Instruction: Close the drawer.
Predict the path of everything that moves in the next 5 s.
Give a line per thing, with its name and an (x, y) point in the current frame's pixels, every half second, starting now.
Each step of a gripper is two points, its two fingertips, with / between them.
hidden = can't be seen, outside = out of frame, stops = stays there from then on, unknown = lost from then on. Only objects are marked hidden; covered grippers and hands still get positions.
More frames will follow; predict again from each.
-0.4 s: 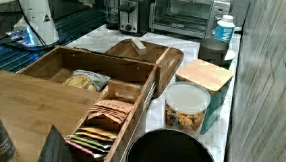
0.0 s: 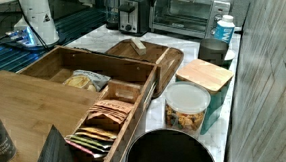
wooden drawer with black handle: (95, 77) (95, 77) (95, 77) (95, 77) (95, 77) (94, 78) (89, 85) (79, 98) (67, 115) stops
bag of potato chips: (85, 82) (85, 82) (85, 82) (85, 82) (85, 82) (84, 84) (77, 91) hidden hidden hidden hidden
robot gripper: outside outside (141, 35)/(142, 36) (134, 40)/(136, 42) (124, 49)/(125, 51) (114, 58)/(116, 59) (110, 64)/(112, 66) (108, 77)/(110, 79) (100, 90)/(102, 92) stops

